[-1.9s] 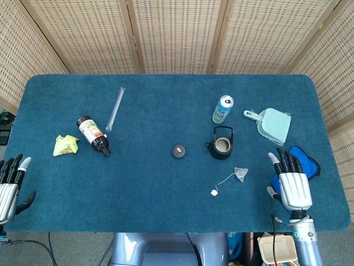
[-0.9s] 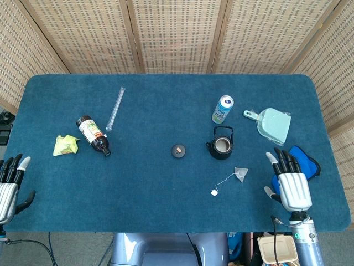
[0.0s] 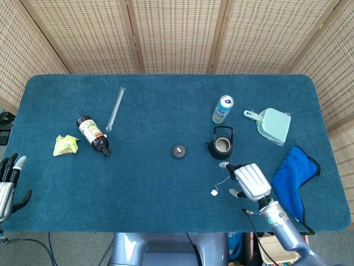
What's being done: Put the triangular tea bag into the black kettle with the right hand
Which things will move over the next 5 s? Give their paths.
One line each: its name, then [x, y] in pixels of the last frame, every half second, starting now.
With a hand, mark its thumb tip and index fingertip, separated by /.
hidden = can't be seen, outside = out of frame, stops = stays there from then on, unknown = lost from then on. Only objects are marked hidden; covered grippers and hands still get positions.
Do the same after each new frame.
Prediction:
left hand: [30, 191]/[25, 157] [29, 190]/[24, 156] [28, 190]/[23, 156] [27, 189]/[21, 155] [26, 189]/[20, 155] [25, 189]/[19, 155] [25, 189]/[17, 156] [24, 190]/[17, 157] [24, 191]/[17, 157] [22, 189]/[14, 156] [25, 190]/[18, 156]
right hand: [230, 190]/[220, 165] [225, 192]/[217, 177] [220, 195]/[215, 186] [217, 197]/[213, 190] [217, 197]/[214, 191] [217, 197]/[213, 191] [216, 197]/[213, 193] [215, 196]/[213, 193] [215, 196]/[213, 193] [215, 195]/[213, 192] [214, 184]/[213, 181]

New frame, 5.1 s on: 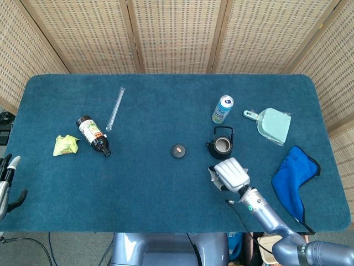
triangular tea bag: [241, 173] hidden [207, 161] [224, 154] [224, 140] [224, 142] stops
right hand: [214, 182]/[213, 178] [217, 165]/[217, 161] [221, 152]/[221, 148] [226, 139]/[223, 135] [228, 132]/[229, 128] [230, 131]/[230, 127] [231, 134]/[231, 130] [228, 151]/[227, 147] [219, 170]/[218, 166] [215, 173]/[213, 170] [217, 171]/[207, 156]

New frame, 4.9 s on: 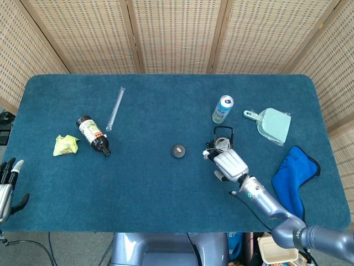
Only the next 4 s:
right hand: [215, 172]/[205, 157] [223, 168]/[214, 151] [227, 164]/[224, 148] [228, 163]/[226, 147] [227, 162]/[224, 147] [228, 162]/[224, 147] [229, 160]/[226, 145] [235, 154]/[231, 135] [254, 160]/[252, 136]

